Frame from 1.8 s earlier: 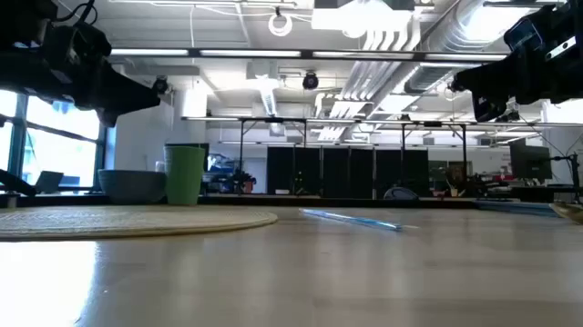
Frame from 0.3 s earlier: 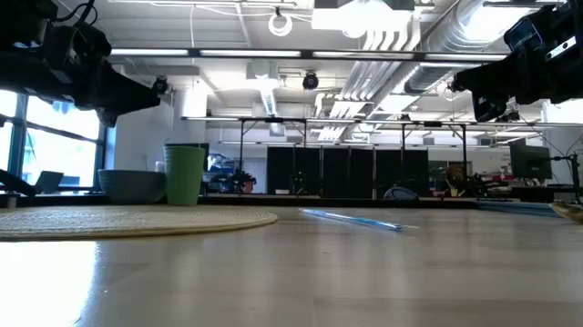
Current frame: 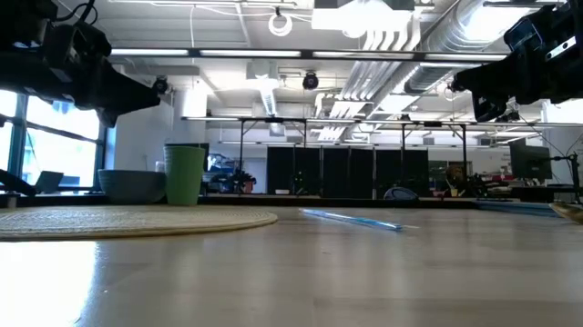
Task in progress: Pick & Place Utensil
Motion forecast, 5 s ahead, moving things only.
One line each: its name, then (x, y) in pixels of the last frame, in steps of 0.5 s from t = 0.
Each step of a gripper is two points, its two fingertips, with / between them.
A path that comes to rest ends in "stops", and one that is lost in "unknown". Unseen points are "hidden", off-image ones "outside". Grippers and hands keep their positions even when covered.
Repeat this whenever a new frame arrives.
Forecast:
gray bowl: (133, 186) (133, 186) (133, 186) (133, 186) (133, 186) (133, 186) (133, 186) (133, 186) (133, 186) (131, 184) (122, 173)
robot's left gripper: (158, 108)/(156, 102) (164, 83)/(161, 76) (158, 61)/(161, 57) (147, 82)/(151, 81) (128, 132)/(133, 132) (126, 156)/(131, 156) (132, 165)/(135, 167) (133, 174)/(136, 177) (129, 173)/(132, 177) (129, 175)/(129, 175) (123, 164)/(123, 164)

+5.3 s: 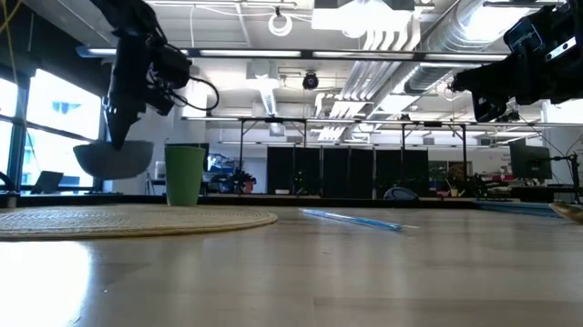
gray bowl: (114, 160) (116, 138) (136, 136) (128, 166) (126, 171) (122, 178) stops
robot's left gripper: (115, 146)/(115, 146) (103, 117)/(103, 117) (100, 118)/(100, 118) (86, 146)/(85, 146) (86, 151)/(86, 151) (88, 156)/(82, 157) (106, 137)/(97, 136) (153, 61)/(151, 59) (144, 69)/(154, 66) (144, 124)/(176, 127) (153, 145)/(184, 151)

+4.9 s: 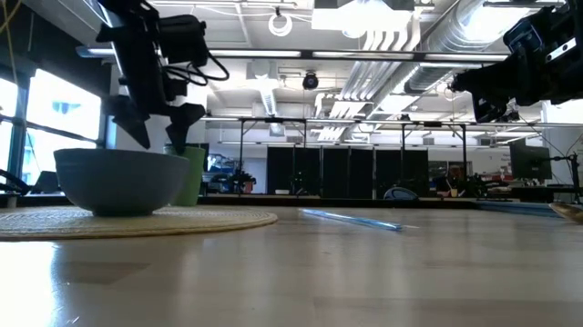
robot's left gripper: (150, 145)/(181, 152) (154, 152)/(189, 158) (159, 152)/(195, 157) (155, 158)/(192, 163) (158, 165)/(195, 167) (159, 170)/(196, 173) (162, 174)/(198, 176) (166, 185)/(200, 186) (173, 189)/(206, 190) (175, 183)/(207, 184) (175, 178)/(207, 180)

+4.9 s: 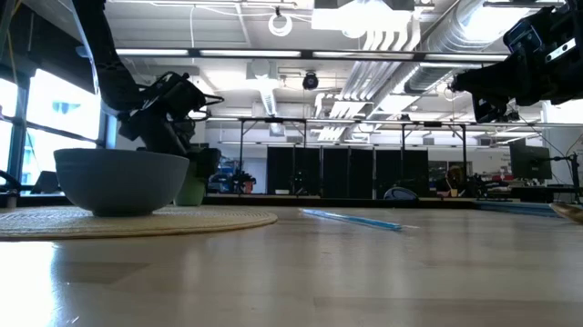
green cup: (189, 175) (189, 176) (191, 176) (206, 168) (231, 155) (224, 142) (233, 138) (242, 134) (246, 151) (242, 165) (238, 169)
robot's left gripper: (176, 178)/(208, 180) (178, 182)/(209, 184) (183, 184)/(210, 185) (201, 177)/(225, 176) (239, 170)/(246, 162) (242, 157)/(231, 147) (249, 161)/(234, 150) (265, 151)/(241, 139) (268, 167)/(240, 154) (260, 183)/(233, 174) (259, 181)/(228, 171)

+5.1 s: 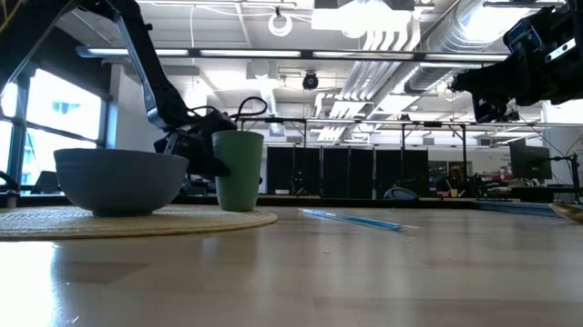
robot's left gripper: (259, 181)/(228, 171) (255, 180)/(224, 169) (252, 183)/(221, 171) (250, 181)/(221, 171) (244, 184)/(215, 171) (245, 182)/(217, 171) (241, 185)/(215, 175) (238, 189)/(213, 181) (237, 192)/(211, 181) (223, 185)/(199, 177) (208, 158)/(193, 146)

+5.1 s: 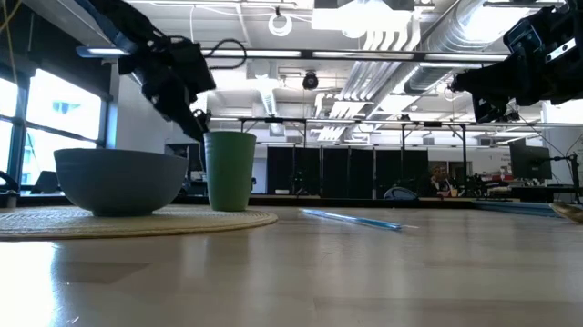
robot's left gripper: (214, 146)/(200, 131) (211, 95)/(201, 63) (201, 59)/(178, 14) outside outside (225, 28)/outside (227, 40)/(205, 1) (224, 47)/(200, 9) stops
robot's right gripper: (456, 81)/(456, 81) (456, 81)/(456, 81) (455, 71)/(455, 71) (452, 42)/(452, 42) (429, 72)/(429, 72) (362, 95)/(362, 95) (335, 166)/(335, 166) (317, 198)/(326, 199) (323, 209)/(330, 210) (329, 216)/(332, 216) (329, 199)/(330, 199)

